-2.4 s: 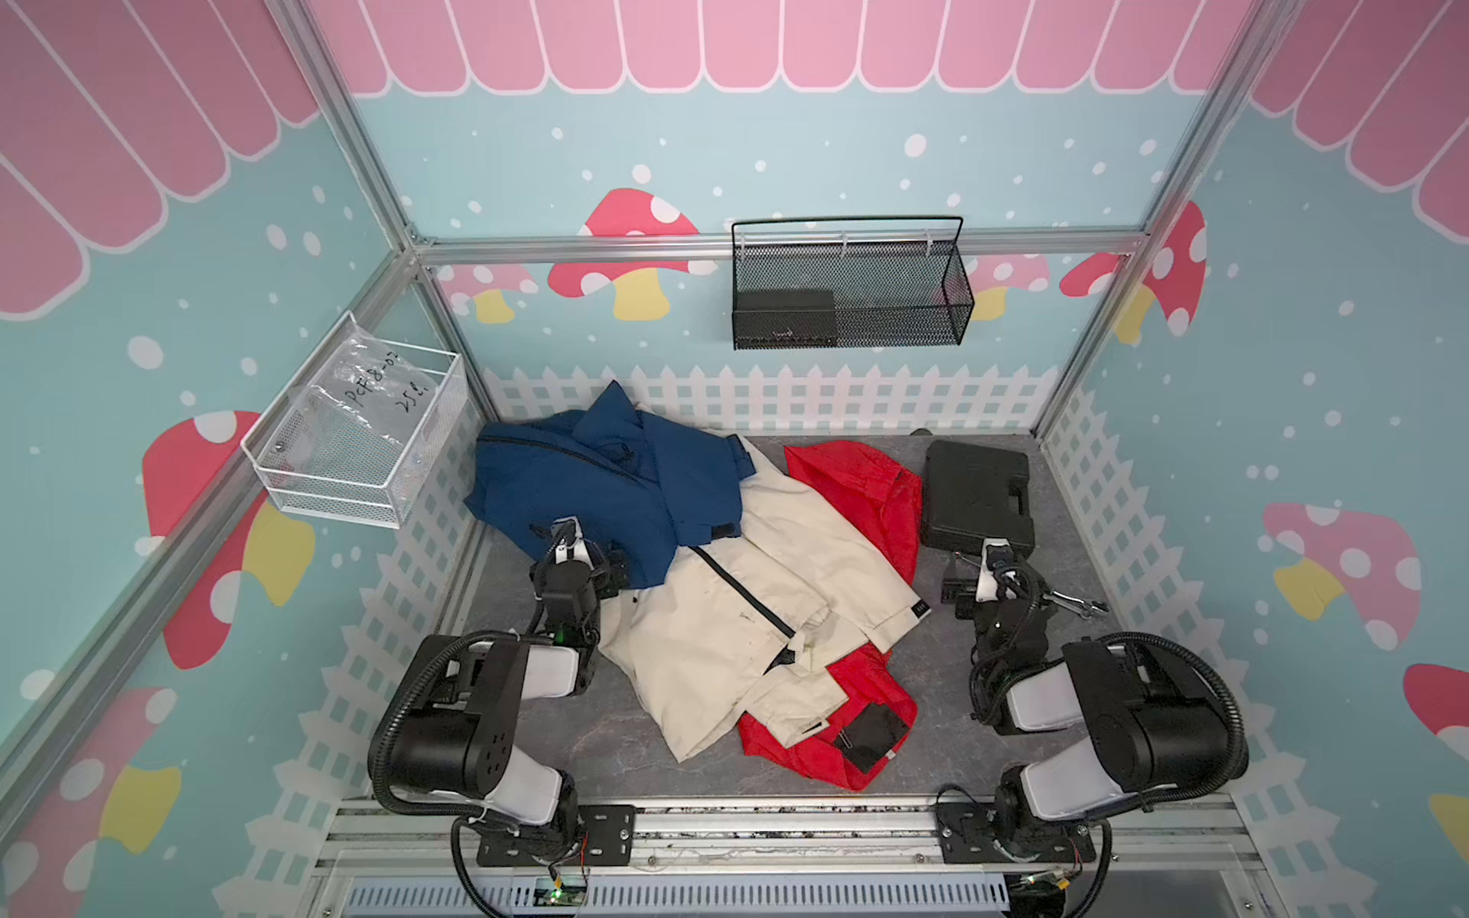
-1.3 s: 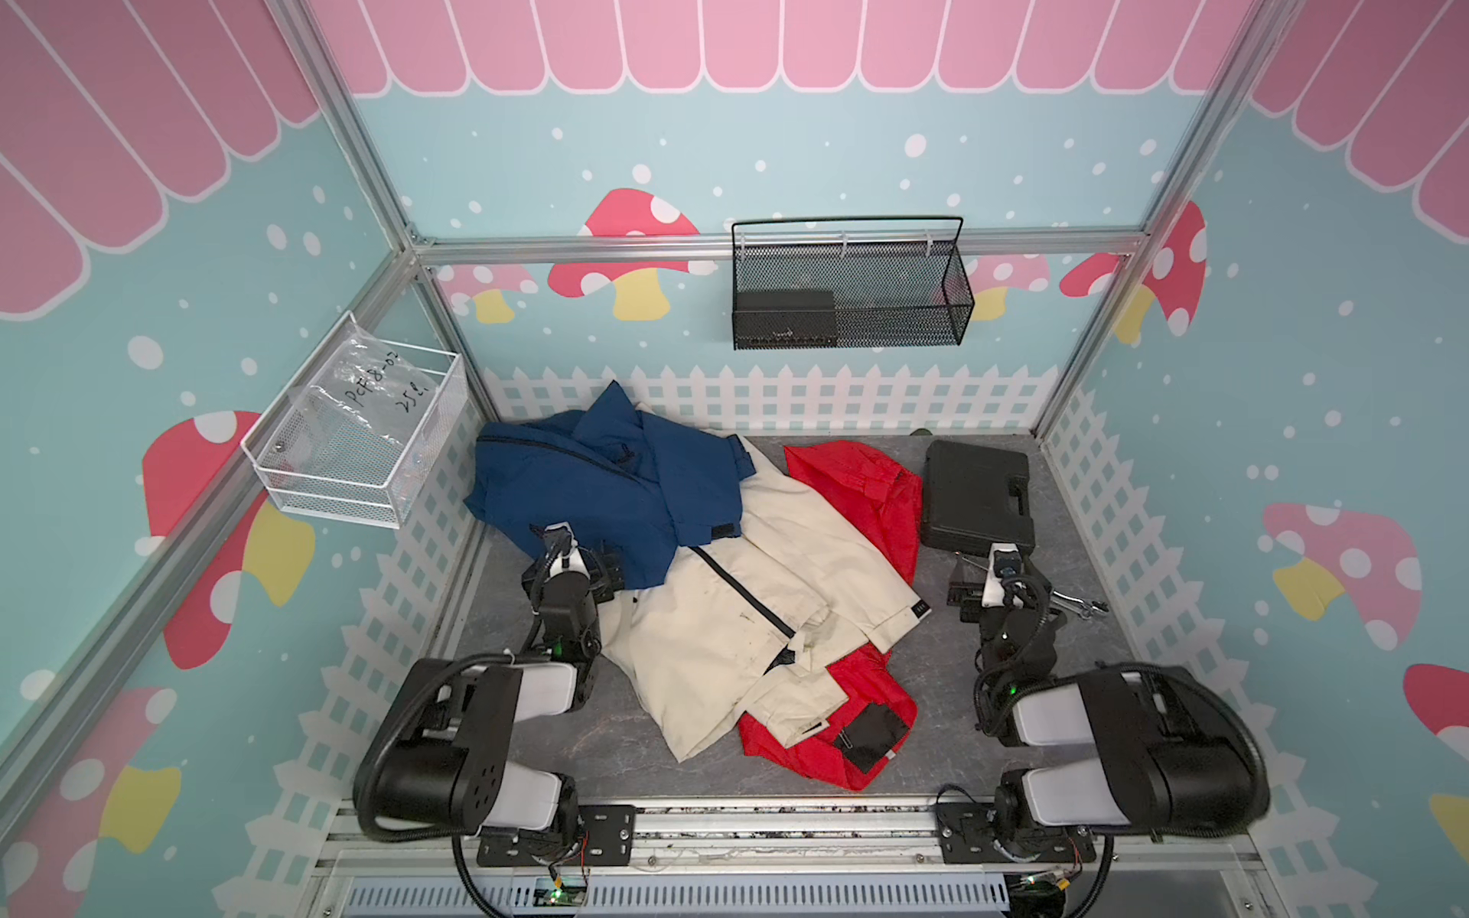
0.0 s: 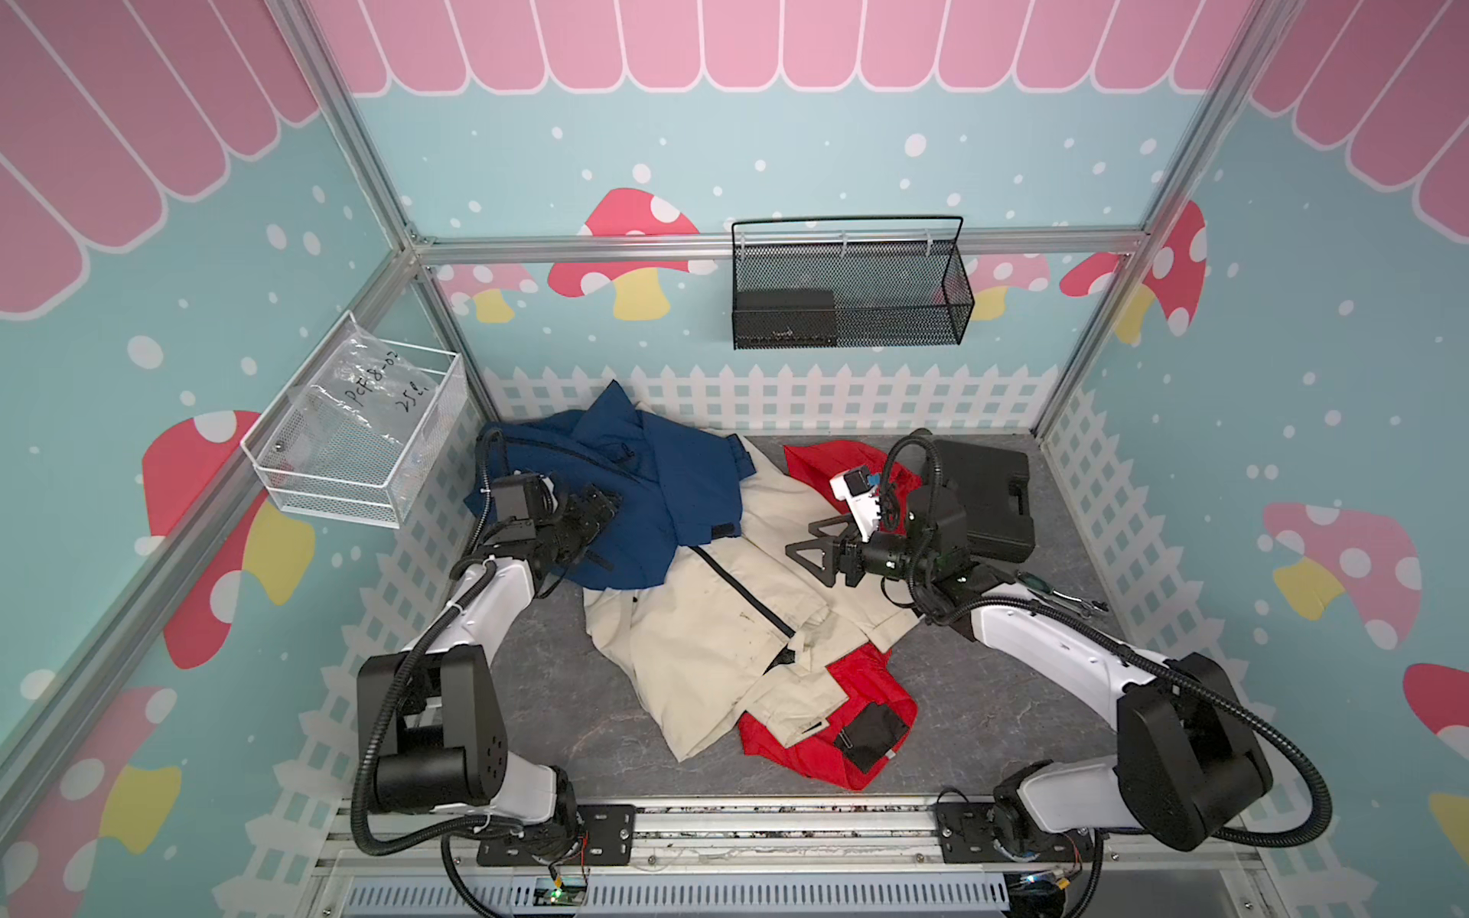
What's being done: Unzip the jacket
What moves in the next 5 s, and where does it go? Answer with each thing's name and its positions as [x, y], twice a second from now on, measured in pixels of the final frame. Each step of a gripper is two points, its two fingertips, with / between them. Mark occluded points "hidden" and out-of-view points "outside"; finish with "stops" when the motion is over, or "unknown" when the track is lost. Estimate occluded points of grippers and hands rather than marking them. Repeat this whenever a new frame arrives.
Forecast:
blue jacket: [608, 482] [608, 482] [608, 482] [628, 479] [662, 474] [698, 469] [684, 518] [686, 527] stops
left gripper: [597, 491]/[613, 507] [602, 501]/[611, 528] [606, 510]/[609, 549] [603, 501]/[603, 536] [593, 480]/[595, 500] [576, 453]/[578, 460] [559, 396]/[566, 403] [588, 469]/[593, 476] [570, 492]/[577, 503] [561, 503]/[570, 512] [554, 501]/[563, 510]
right gripper: [810, 526]/[787, 549] [774, 520]/[757, 541] [738, 514]/[726, 533] [773, 488]/[766, 504] [856, 449]/[853, 461] [941, 411]/[941, 420] [1011, 372]/[1008, 385] [963, 422]/[959, 448] [842, 441]/[838, 466] [739, 487]/[725, 505] [735, 483]/[720, 499]

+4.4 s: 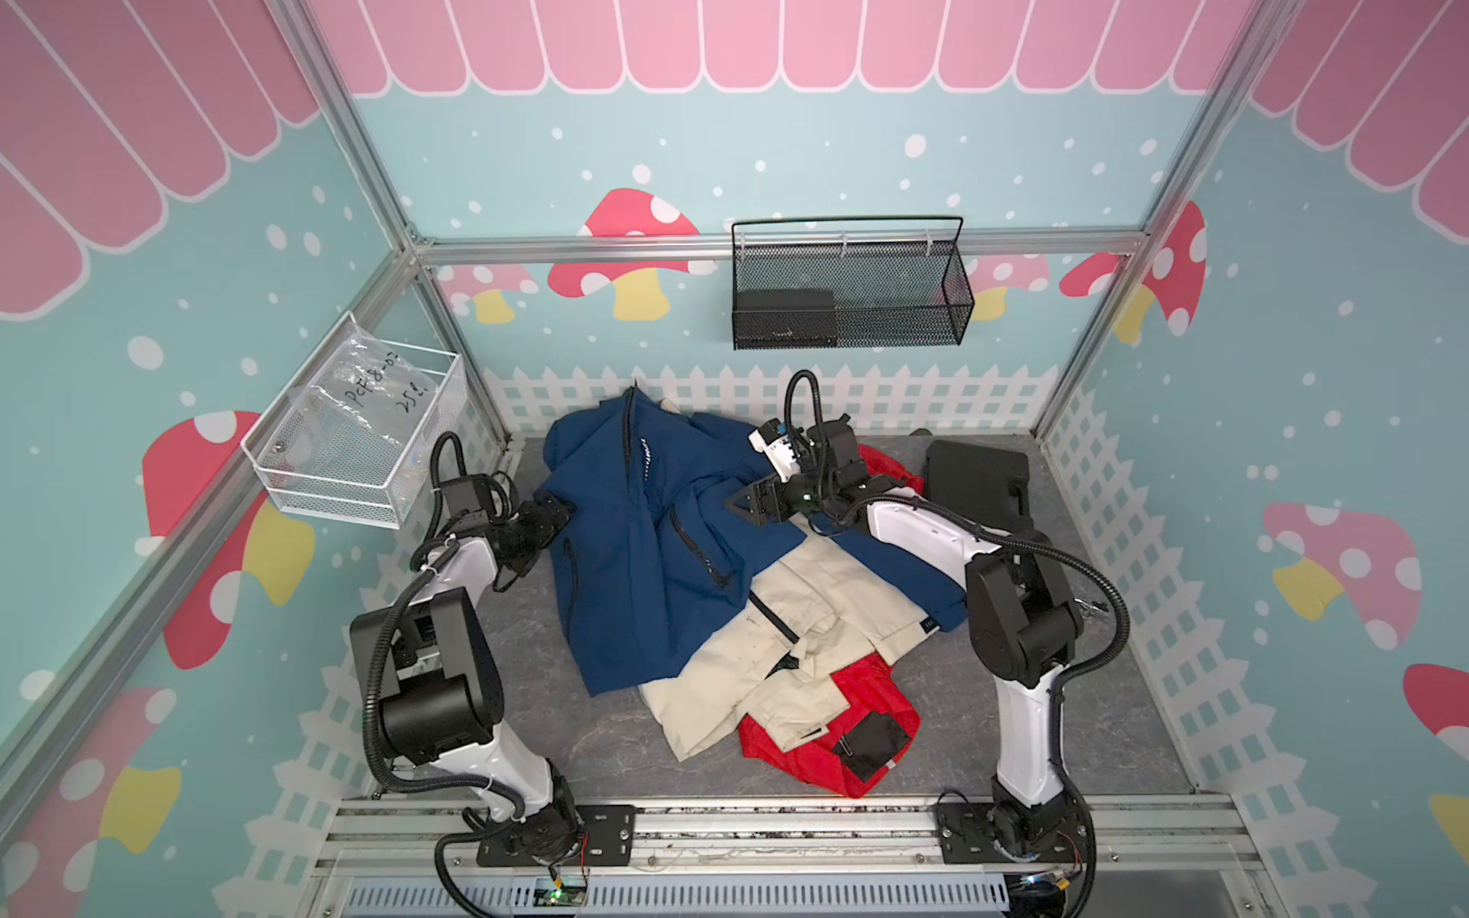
blue jacket: [693, 535] [693, 535] [707, 527] [724, 506] [744, 433] [744, 416] [785, 562] stops
left gripper: [562, 503]/[572, 512] [553, 503]/[562, 512] [558, 496]/[565, 504] [561, 459]/[566, 465] [552, 294]/[558, 301] [552, 209]/[560, 216] [645, 487]/[647, 496] [617, 467]/[618, 479] [603, 456]/[604, 470] [636, 470]/[640, 483] [636, 468]/[639, 479]
right gripper: [741, 487]/[728, 505] [730, 489]/[714, 505] [753, 462]/[744, 473] [795, 421]/[793, 428] [913, 322]/[910, 329] [980, 284]/[974, 291] [870, 535]/[868, 542] [864, 517]/[861, 525] [860, 501]/[858, 511] [864, 492]/[862, 507] [847, 482]/[846, 494]

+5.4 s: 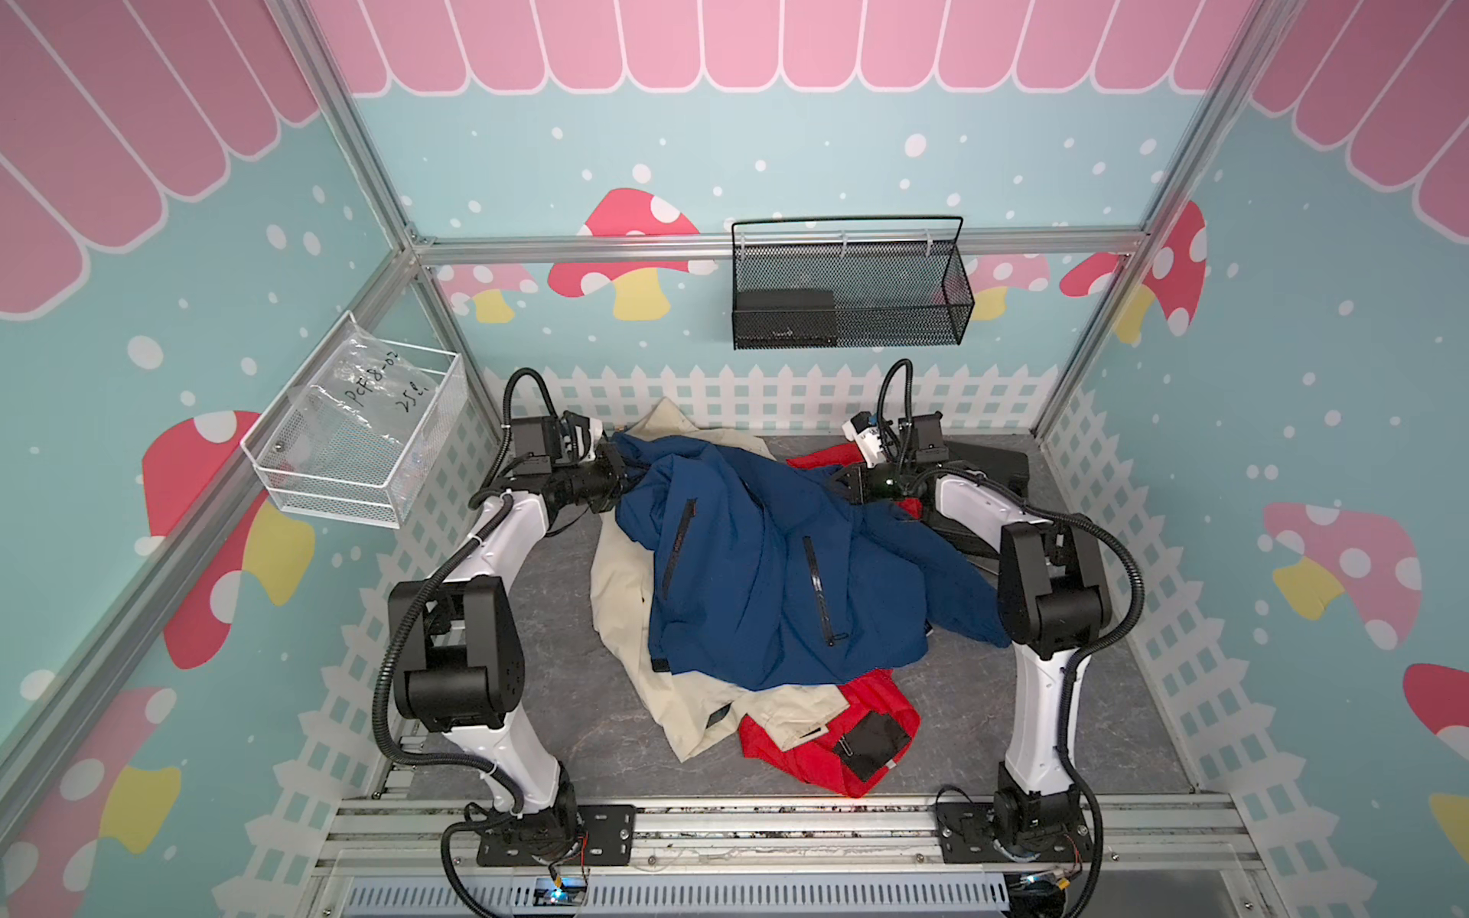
blue jacket: [783, 560] [764, 485] [747, 437] [758, 507] [761, 623] [754, 628] [753, 629] [753, 629] [752, 622] stops
left gripper: [636, 466]/[638, 475] [594, 369]/[597, 376] [527, 296]/[533, 303] [532, 313]/[540, 319] [588, 404]/[595, 410] [616, 447]/[621, 455] [640, 445]/[644, 456] [656, 451]/[660, 461] [669, 451]/[671, 459] [672, 422]/[674, 429] [683, 431]/[686, 438]
right gripper: [833, 475]/[833, 484] [891, 373]/[889, 380] [977, 345]/[973, 352] [982, 386]/[976, 396] [901, 462]/[899, 477] [879, 475]/[879, 487] [873, 461]/[871, 472] [870, 460]/[869, 472] [868, 467]/[868, 477] [876, 460]/[877, 470] [866, 461]/[866, 474]

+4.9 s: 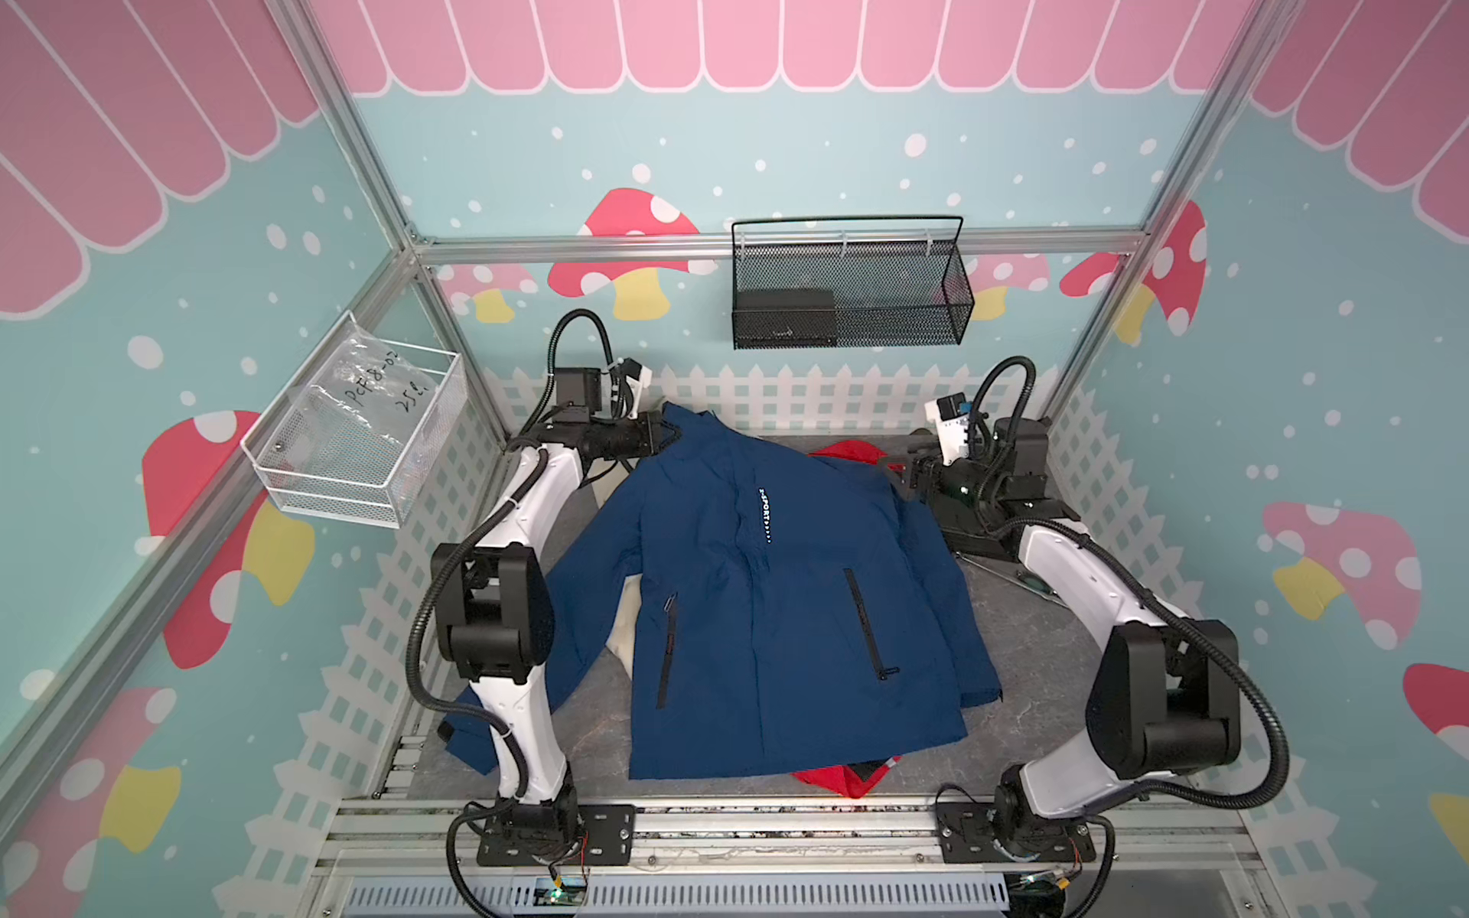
left gripper: [677, 429]/[679, 436] [708, 443]/[710, 450] [727, 476]/[728, 481] [713, 528]/[713, 535] [709, 543]/[712, 550] [705, 557]/[710, 564] [706, 534]/[710, 541] [709, 491]/[711, 498] [725, 473]/[727, 480] [745, 463]/[747, 470] [765, 452]/[767, 459]
right gripper: [884, 464]/[886, 475] [810, 453]/[801, 470] [795, 449]/[779, 467] [768, 446]/[764, 461] [764, 448]/[764, 461] [761, 449]/[764, 461] [767, 438]/[767, 446] [778, 417]/[776, 424] stops

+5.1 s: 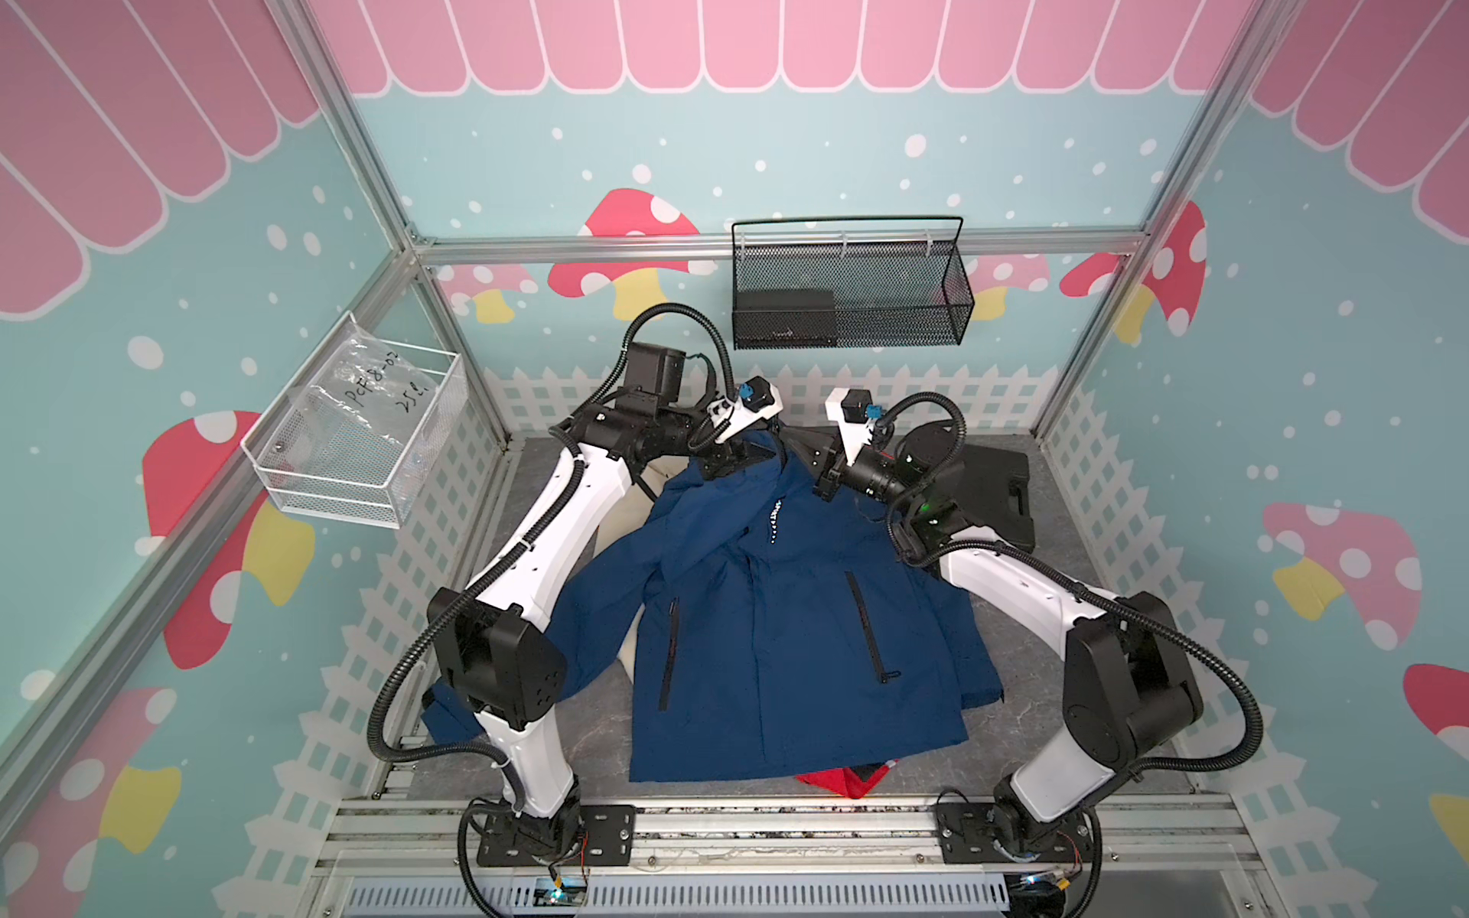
right gripper: [778, 427]/[776, 434] [785, 419]/[783, 425] [797, 399]/[793, 408] [813, 405]/[801, 425] [802, 437]/[788, 459] [780, 441]/[770, 459] [774, 433]/[764, 450] [773, 442]/[763, 457] [772, 455]/[759, 473] [776, 434]/[757, 450] [780, 430]/[769, 440]

